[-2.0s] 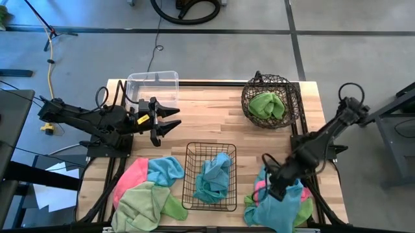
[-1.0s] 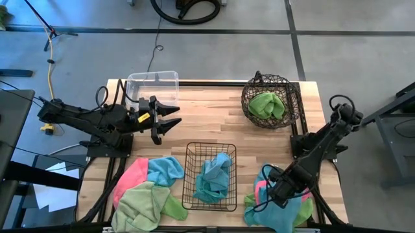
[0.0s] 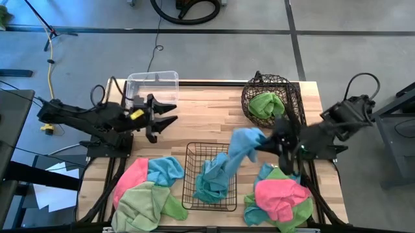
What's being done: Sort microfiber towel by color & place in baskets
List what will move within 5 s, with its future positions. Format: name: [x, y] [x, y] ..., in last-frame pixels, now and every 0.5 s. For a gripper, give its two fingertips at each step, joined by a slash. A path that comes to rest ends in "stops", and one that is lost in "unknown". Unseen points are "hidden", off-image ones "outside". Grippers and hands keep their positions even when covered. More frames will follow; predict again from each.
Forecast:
blue microfiber towel: [243, 148] [229, 142] [215, 136] [210, 143] [211, 151] [210, 159] [208, 167] [208, 174] [208, 175] stops
robot's left gripper: [176, 107]/[177, 116] [155, 97]/[151, 108] [173, 113]/[173, 126] stops
robot's right gripper: [254, 146]/[254, 146] [226, 120]/[226, 120] [215, 124]/[215, 124] [216, 123]/[216, 123] [217, 134]/[217, 134] [217, 163]/[217, 163] [211, 171]/[211, 171] [220, 175]/[220, 175] [220, 178]/[220, 178] [223, 182]/[222, 173] [221, 173]/[219, 160]

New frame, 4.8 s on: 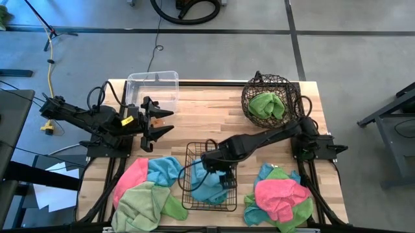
pink microfiber towel: [281, 198] [281, 198] [281, 198] [281, 198] [281, 198] [281, 199] [278, 192] [245, 168] [224, 147] [215, 132] [211, 126]
robot's left gripper: [174, 114]/[174, 126] [174, 113]/[174, 125] [174, 112]/[174, 124] [174, 111]/[175, 123] [174, 112]/[176, 123] [175, 113]/[176, 124] [174, 111]/[176, 122] [174, 111]/[176, 122] [174, 111]/[174, 122] [175, 113]/[176, 124] [183, 117]/[184, 130]
robot's right gripper: [223, 178]/[221, 166] [232, 167]/[230, 154] [265, 178]/[268, 168] [276, 199]/[279, 188] [275, 200]/[277, 188] [277, 195]/[277, 192] [282, 190]/[282, 189] [250, 169]/[250, 169] [223, 123]/[223, 123] [216, 123]/[216, 123] [213, 122]/[213, 122]

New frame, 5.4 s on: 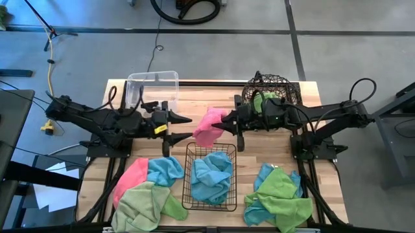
pink microfiber towel: [210, 127] [207, 130] [204, 133] [202, 131] [187, 119] [158, 93] [144, 75] [147, 69] [149, 82] [151, 93] [152, 94]
robot's left gripper: [192, 121]/[193, 133] [202, 121]/[204, 134] [208, 125]/[208, 139] [208, 127]/[209, 130] [196, 118]/[196, 118] [154, 85]/[154, 85] [136, 59]/[136, 59] [147, 62]/[147, 62] [154, 78]/[154, 78] [154, 92]/[154, 92] [152, 92]/[156, 93]
robot's right gripper: [212, 124]/[212, 124] [211, 125]/[211, 125] [203, 129]/[203, 129] [203, 129]/[203, 129] [207, 130]/[207, 120] [219, 127]/[220, 116] [220, 121]/[222, 110] [220, 121]/[223, 111] [222, 128]/[225, 120] [222, 124]/[226, 116] [222, 124]/[226, 116]

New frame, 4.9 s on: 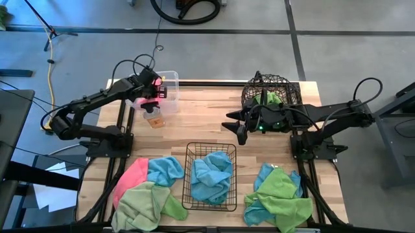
pink microfiber towel: [151, 93] [158, 98] stops
robot's left gripper: [153, 92]/[155, 92] [151, 92]/[158, 92] [149, 67]/[157, 69] [164, 82]/[167, 87] [182, 114]/[181, 124] [182, 117]/[181, 128] [182, 116]/[182, 127] [177, 150]/[171, 157] [151, 195]/[148, 202] [135, 196]/[134, 205] [135, 194]/[134, 206]

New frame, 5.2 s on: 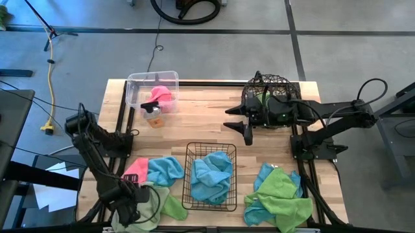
pale green microfiber towel: [140, 208] [140, 208] [162, 168] [164, 117] [191, 115] [194, 126] [193, 127] stops
robot's left gripper: [134, 194]/[133, 206] [135, 200]/[135, 200] [147, 154]/[147, 154] [155, 99]/[155, 99] [179, 107]/[179, 107] [185, 109]/[185, 109] [186, 106]/[186, 106] [193, 109]/[193, 109] stops
robot's right gripper: [224, 124]/[225, 113] [224, 124]/[226, 113] [223, 125]/[225, 115] [223, 122]/[223, 110] [223, 122]/[223, 109] [223, 123]/[222, 110] [217, 124]/[217, 111] [200, 123]/[202, 110] [192, 123]/[195, 111] [191, 120]/[194, 113] [195, 117]/[195, 117]

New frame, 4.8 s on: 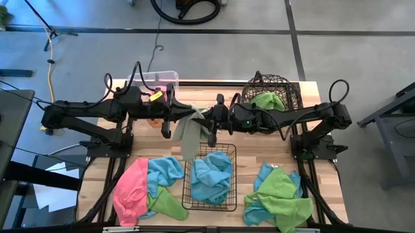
pale green microfiber towel: [193, 129] [213, 122] [245, 112] [265, 105] [276, 98] [275, 105] stops
robot's left gripper: [196, 110]/[196, 110] [186, 108]/[186, 116] [175, 109]/[176, 117] [176, 106]/[178, 115] [176, 107]/[178, 115] [176, 108]/[177, 116] [176, 107]/[178, 115] [176, 106]/[178, 114] [176, 106]/[178, 114] [176, 106]/[178, 113] [179, 106]/[179, 115]
robot's right gripper: [192, 118]/[192, 117] [212, 112]/[212, 112] [253, 108]/[253, 108] [277, 71]/[277, 71] [273, 82]/[273, 82] [271, 102]/[271, 102] [266, 107]/[267, 107] [266, 97]/[274, 97] [265, 84]/[274, 82] [236, 90]/[241, 85] [224, 116]/[224, 105]

